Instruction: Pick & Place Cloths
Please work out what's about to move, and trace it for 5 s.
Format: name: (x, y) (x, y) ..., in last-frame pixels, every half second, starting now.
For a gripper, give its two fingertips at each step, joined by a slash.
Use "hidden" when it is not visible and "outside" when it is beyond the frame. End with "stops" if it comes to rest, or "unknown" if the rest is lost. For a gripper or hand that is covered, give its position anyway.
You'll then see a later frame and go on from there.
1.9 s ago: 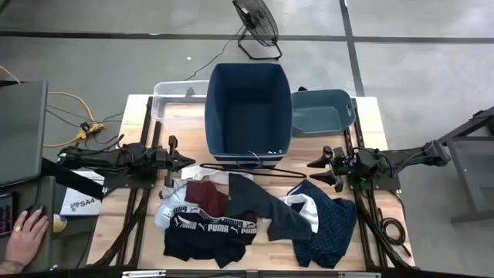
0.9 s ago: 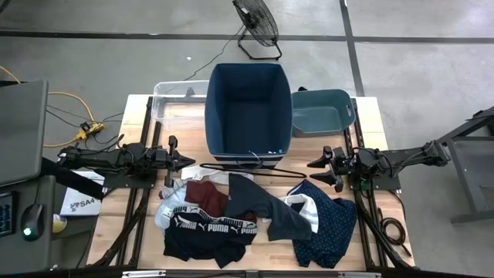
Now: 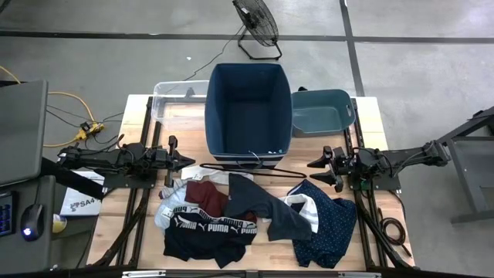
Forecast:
robot's right gripper: (309, 176)/(307, 167) (309, 176)/(307, 167) (309, 176)/(307, 167) (310, 179)/(307, 171) (311, 181)/(308, 174) (304, 190)/(303, 178) (287, 205)/(287, 193) (272, 208)/(273, 196) (266, 208)/(268, 189) (264, 206)/(266, 190) (260, 209)/(261, 196)

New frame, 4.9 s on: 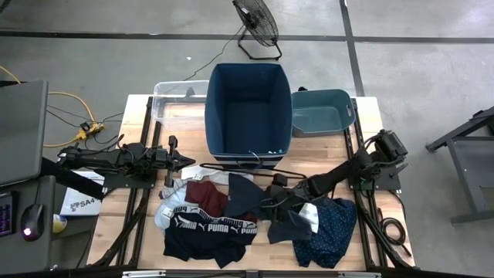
dark gray underwear: (266, 208) (266, 208) (265, 203) (269, 186) (274, 170) (278, 156) (287, 144) (268, 137) (264, 125) (260, 113) (259, 109)
robot's left gripper: (196, 164)/(196, 164) (196, 164)/(196, 164) (196, 164)/(196, 164) (196, 164)/(196, 164) (196, 163)/(196, 163) (188, 162)/(188, 162) (183, 156)/(183, 156) (188, 144)/(188, 146) (212, 103)/(217, 125) (251, 93)/(262, 120) (256, 91)/(268, 115)
robot's right gripper: (260, 210)/(262, 196) (258, 203)/(258, 200) (253, 199)/(253, 199) (261, 179)/(261, 179) (278, 157)/(278, 157) (284, 142)/(284, 142) (289, 133)/(289, 133) (270, 125)/(270, 125) (261, 99)/(261, 99) (259, 92)/(259, 92) (255, 100)/(255, 99)

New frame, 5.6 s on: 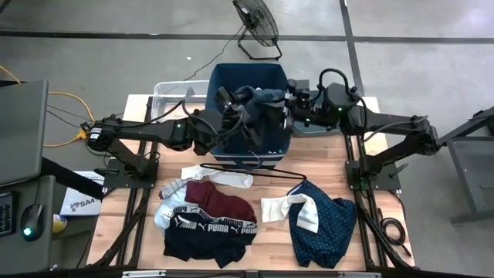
dark gray underwear: (259, 111) (257, 111) (244, 102) (185, 79) (176, 87) (176, 92) (181, 97) (185, 101) (188, 104) stops
robot's left gripper: (253, 92)/(266, 110) (261, 103)/(263, 105) (242, 91)/(243, 92) (181, 72)/(182, 72) (171, 80)/(173, 80) (177, 77)/(178, 78) (184, 91)/(184, 92) (188, 92)/(188, 96) (181, 89)/(186, 100) (180, 107)/(184, 114) (188, 136)/(189, 137)
robot's right gripper: (256, 104)/(256, 104) (257, 104)/(257, 104) (271, 111)/(272, 97) (289, 107)/(292, 91) (287, 109)/(290, 93) (285, 111)/(289, 96) (285, 111)/(289, 96) (285, 110)/(289, 96) (285, 110)/(289, 96) (285, 115)/(289, 101) (287, 138)/(290, 124)

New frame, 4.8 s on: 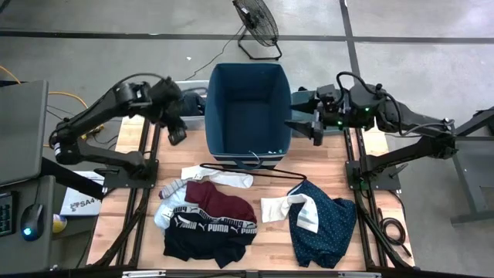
white sock: (292, 209) (292, 209) (292, 209) (292, 209) (292, 209) (292, 209) (300, 201) (322, 176) (331, 149) (336, 122) (335, 109)
robot's left gripper: (184, 125)/(186, 128) (192, 145)/(192, 146) (197, 147)/(197, 148) stops
robot's right gripper: (285, 124)/(288, 109) (301, 170)/(304, 156) (313, 200)/(321, 186) (304, 203)/(317, 195) (301, 201)/(312, 196) (306, 199)/(307, 198) (310, 194)/(310, 194) (332, 169)/(332, 169) (342, 126)/(342, 126) (352, 97)/(352, 97) (347, 87)/(347, 87)

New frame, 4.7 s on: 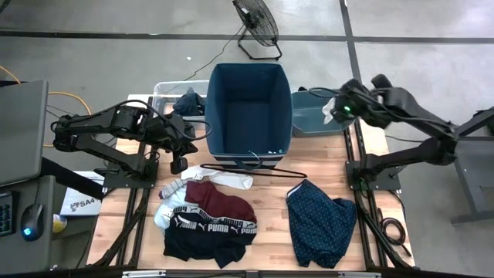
white sock: (338, 111) (332, 108) (325, 107) (320, 110) (320, 114) (316, 116) (311, 116) stops
robot's right gripper: (351, 92)/(351, 92) (343, 90)/(343, 90) (337, 92)/(337, 92) (328, 100)/(328, 100) (325, 107)/(326, 107) (320, 107)/(320, 107) (313, 106)/(313, 106) (314, 111)/(319, 109) (317, 120)/(326, 117) (326, 136)/(335, 135) (328, 158)/(338, 157)

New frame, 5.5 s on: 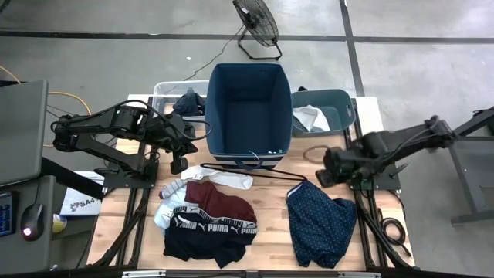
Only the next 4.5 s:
navy dotted boxer shorts: (320, 224) (320, 224) (320, 224) (320, 224) (320, 224) (320, 224) (319, 224) (318, 225) (314, 223) (303, 218)
robot's right gripper: (325, 187)/(336, 185) (332, 215)/(344, 211) (336, 222)/(348, 220) (327, 228)/(349, 227) (315, 226)/(336, 227) (312, 226)/(332, 226) (315, 225)/(330, 224) (321, 226)/(327, 225) (323, 226)/(326, 225) (311, 217)/(312, 217)

